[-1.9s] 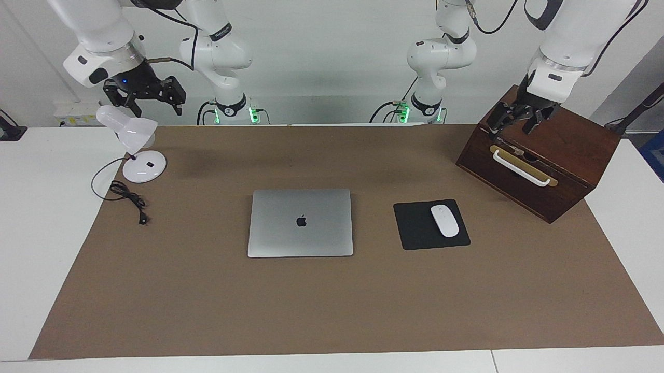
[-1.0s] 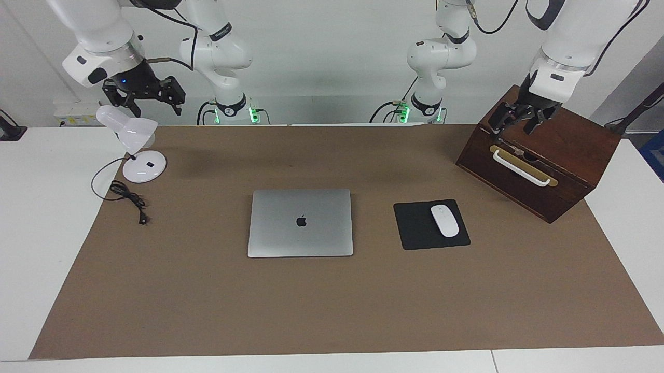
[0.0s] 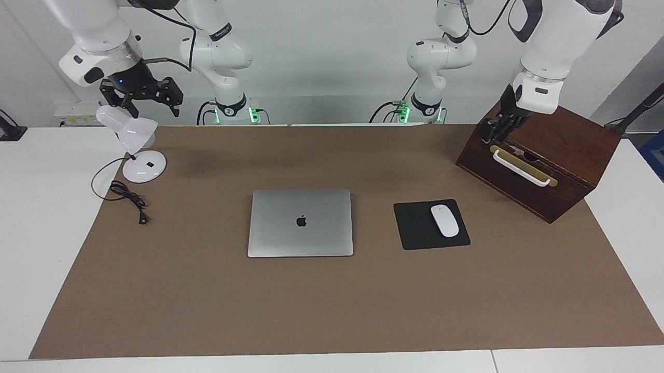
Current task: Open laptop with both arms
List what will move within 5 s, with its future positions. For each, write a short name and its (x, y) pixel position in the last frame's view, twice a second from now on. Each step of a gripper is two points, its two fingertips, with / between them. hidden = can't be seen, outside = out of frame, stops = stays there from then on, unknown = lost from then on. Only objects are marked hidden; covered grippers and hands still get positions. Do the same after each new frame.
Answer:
robot's left gripper: (485, 147)/(501, 140) (463, 148)/(463, 148) (441, 156)/(441, 156) (418, 164)/(418, 164) (398, 177)/(398, 177) (379, 184)/(379, 184) (367, 188)/(367, 188) (360, 190)/(360, 190) (354, 191)/(354, 191) (351, 191)/(351, 191) (348, 193)/(348, 193)
robot's right gripper: (137, 115)/(175, 114) (122, 140)/(163, 138) (126, 186)/(167, 182) (184, 213)/(215, 207) (225, 205)/(248, 201) (271, 186)/(289, 186) (281, 186)/(298, 186) (290, 185)/(305, 187) (290, 189)/(303, 193) stops

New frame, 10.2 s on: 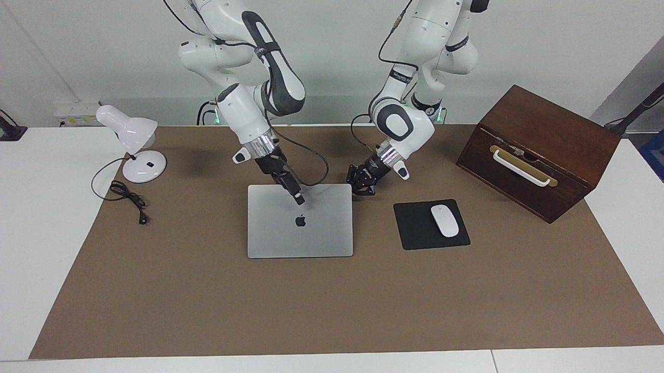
robot's left gripper: (343, 199)/(343, 198) (343, 199)/(343, 198) (343, 199)/(343, 198) (343, 199)/(343, 198) (343, 199)/(343, 198) (343, 199)/(343, 198) (343, 199)/(343, 198) (343, 199)/(343, 198) (343, 199)/(343, 199) (344, 203)/(344, 203) (354, 208)/(354, 208)
robot's right gripper: (291, 196)/(301, 203) (289, 200)/(299, 207) (283, 207)/(293, 212) (276, 212)/(287, 216) (268, 215)/(282, 218) (257, 222)/(272, 224) (251, 228)/(266, 231) (247, 231)/(263, 233) (250, 227)/(267, 230) (250, 219)/(267, 220) (237, 199)/(255, 199)

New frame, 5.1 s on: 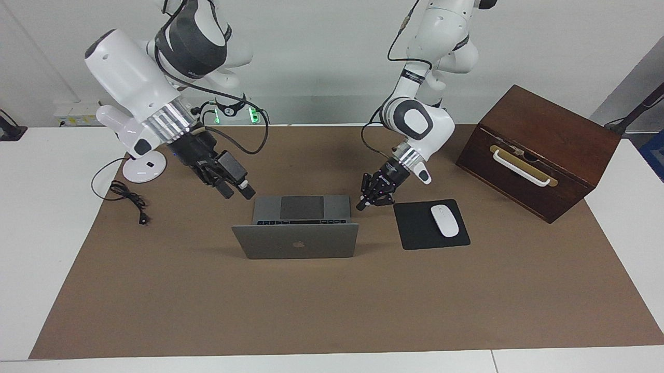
robot's left gripper: (360, 210)/(359, 210) (393, 224)/(393, 224) (429, 234)/(428, 234) (441, 241)/(441, 241) (458, 239)/(458, 239) (485, 217)/(485, 217) (492, 168)/(492, 167) (496, 163)/(507, 155) (485, 162)/(509, 152) (491, 150)/(519, 142) (488, 150)/(517, 143)
robot's right gripper: (231, 197)/(251, 197) (202, 180)/(228, 178) (183, 172)/(217, 168) (144, 155)/(184, 152) (126, 143)/(166, 143) (133, 141)/(171, 141) (131, 138)/(169, 139) (134, 135)/(171, 136) stops

